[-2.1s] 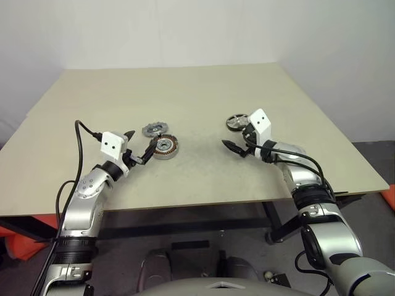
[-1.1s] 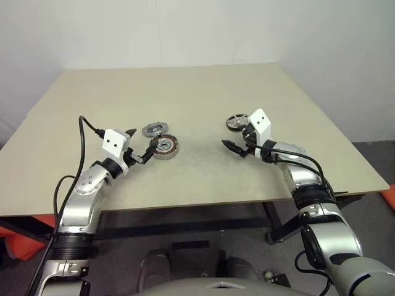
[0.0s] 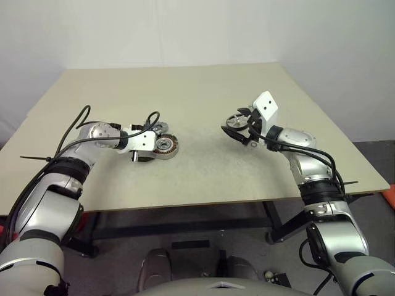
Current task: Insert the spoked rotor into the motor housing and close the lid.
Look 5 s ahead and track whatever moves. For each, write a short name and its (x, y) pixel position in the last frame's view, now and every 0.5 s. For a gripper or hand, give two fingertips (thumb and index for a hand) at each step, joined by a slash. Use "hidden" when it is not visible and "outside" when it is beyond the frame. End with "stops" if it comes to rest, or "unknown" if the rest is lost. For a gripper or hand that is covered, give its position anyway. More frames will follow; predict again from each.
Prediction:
left gripper: (158, 130)/(156, 157) (162, 131)/(155, 158) (163, 131)/(154, 158) (163, 130)/(152, 157) (165, 131)/(155, 156) (166, 132)/(156, 155) (166, 131)/(154, 155) (167, 129)/(153, 153) (169, 134)/(156, 159) (170, 138)/(160, 156) (169, 142)/(162, 154)
right gripper: (221, 126)/(237, 109) (222, 127)/(239, 111) (223, 125)/(242, 110) (222, 120)/(242, 107) (224, 118)/(245, 105) (224, 117)/(246, 105) (223, 116)/(245, 104) stops
hand on the right: outside outside outside outside outside (362, 98)/(355, 100) (364, 101)/(357, 105) (377, 103)/(371, 106) (380, 104)/(375, 107) (377, 102)/(370, 106) (373, 102)/(366, 105)

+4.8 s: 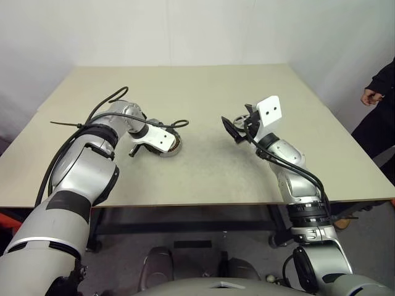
motor housing with copper coils: (169, 144) (168, 144) (184, 142) (200, 144) (211, 145) (215, 146) (200, 139) (196, 142) stops
gray motor lid: (151, 126) (152, 128) (170, 126) (186, 127) (196, 128) (201, 129) (188, 124) (184, 125) (182, 126) stops
left gripper: (169, 142)/(162, 154) (169, 142)/(162, 154) (184, 141)/(178, 152) (198, 143)/(192, 153) (208, 145)/(203, 155) (214, 143)/(204, 159) (197, 137)/(190, 151) (193, 136)/(188, 152) (178, 126)/(177, 143) (171, 127)/(172, 142) (166, 128)/(168, 136)
right gripper: (221, 116)/(244, 104) (221, 115)/(244, 104) (223, 114)/(246, 102) (226, 114)/(250, 102) (232, 122)/(256, 111) (233, 124)/(257, 112) (230, 119)/(253, 107) (222, 116)/(244, 103) (221, 119)/(243, 106) (214, 127)/(234, 112) (204, 154)/(211, 129)
hand on the right: (373, 102)/(367, 105) (372, 102)/(365, 104) (373, 103)/(367, 106) (376, 104)/(369, 107) (381, 108)/(375, 111) (378, 115)/(372, 117) (356, 118)/(350, 119) (341, 117)/(336, 116) (344, 108)/(340, 111) (334, 107)/(329, 109) (327, 108)/(323, 109)

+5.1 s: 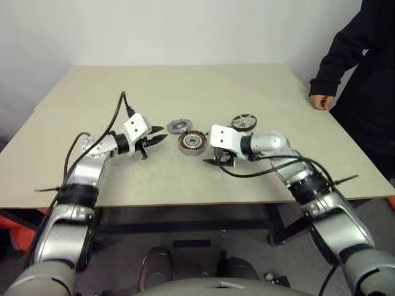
motor housing with copper coils: (193, 142) (187, 143) (184, 142) (194, 136) (203, 131) (201, 149) (202, 152) stops
gray motor lid: (180, 126) (174, 127) (171, 126) (195, 121) (201, 119) (197, 129) (200, 131) stops
spoked rotor: (244, 122) (238, 121) (235, 120) (235, 120) (235, 120) (235, 120) (235, 120) hidden (236, 121) (237, 122) (240, 122)
left gripper: (165, 128)/(168, 134) (162, 130)/(167, 135) (159, 130)/(165, 136) (157, 130)/(163, 136) (156, 131)/(162, 136) (154, 132)/(160, 137) (152, 132)/(159, 137) (160, 128)/(166, 131) (154, 118)/(161, 120) (155, 121)/(162, 123) (154, 122)/(161, 125)
right gripper: (202, 160)/(206, 133) (194, 159)/(195, 135) (189, 149)/(189, 141) (197, 143)/(197, 136) (206, 137)/(207, 131) (206, 155)/(207, 149) (207, 163)/(208, 147) (204, 136)/(215, 113) (244, 132)/(258, 114) (243, 140)/(258, 125) (242, 141)/(258, 126)
hand on the right: (327, 108)/(322, 109) (331, 110)/(326, 110) (338, 105)/(334, 107) (356, 102)/(352, 103) (361, 101)/(357, 102) (357, 102)/(354, 102) (357, 102)/(354, 102) (347, 104)/(343, 104) (280, 88)/(272, 92) (259, 118)/(249, 117) (284, 115)/(274, 117)

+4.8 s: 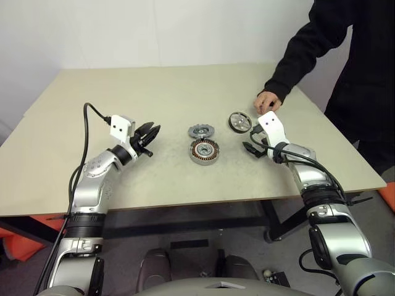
spoked rotor: (240, 122) (239, 122) (237, 121) (236, 121) (234, 121) stops
white handheld controller: hidden hidden hidden hidden hidden (14, 246) (24, 240) (29, 237) (20, 240) (1, 234) hidden
right gripper: (242, 142)/(258, 126) (242, 140)/(257, 124) (254, 130)/(287, 123) (262, 118)/(297, 117) (265, 122)/(294, 122) (266, 128)/(291, 129) (265, 131)/(289, 132) (265, 131)/(288, 132) (265, 129)/(288, 131) (262, 125)/(285, 128) (260, 129)/(284, 132)
hand on the right: (270, 111)/(262, 113) (303, 121)/(293, 123) outside outside outside (392, 105)/(388, 106) (386, 104)/(380, 106) (360, 96)/(345, 99) (286, 115)/(274, 118) (370, 119)/(362, 121) outside
hand on the left: outside outside outside outside outside (8, 254)/(44, 246) (24, 247)/(57, 241) (33, 246)/(63, 239) (17, 249)/(54, 237) (0, 255)/(12, 243) outside

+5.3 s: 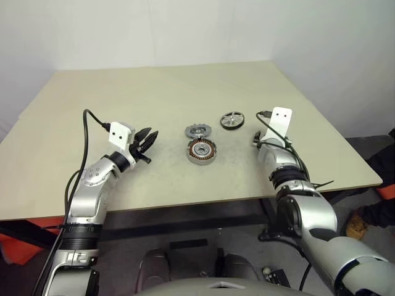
right gripper: (259, 132)/(283, 134) (262, 136)/(286, 139) (267, 137)/(275, 138) (267, 136)/(273, 137) (226, 109)/(233, 108) (197, 141)/(201, 138) (195, 144)/(199, 141) (196, 146)/(200, 143) (196, 145)/(202, 141) (196, 136)/(206, 131) (200, 136)/(204, 133)

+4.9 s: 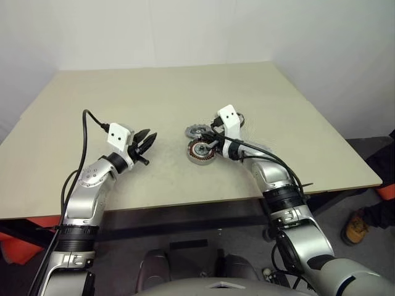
spoked rotor: (233, 121) (233, 121) (233, 121) (231, 121) (229, 122) (228, 122) (228, 123) (222, 110) (209, 135) (204, 139) (205, 139)
right gripper: (201, 134)/(205, 131) (197, 145)/(201, 142) (205, 138)/(209, 135) (236, 118)/(241, 117) (235, 120)/(239, 119) (232, 124)/(235, 122) (231, 125)/(234, 123) (226, 114)/(229, 110) (214, 133)/(215, 129) (206, 137)/(209, 134) (207, 138)/(210, 136)
hand on the right: outside outside outside outside outside (239, 110)/(229, 110) (271, 109)/(257, 104) (349, 122)/(343, 123) outside outside outside

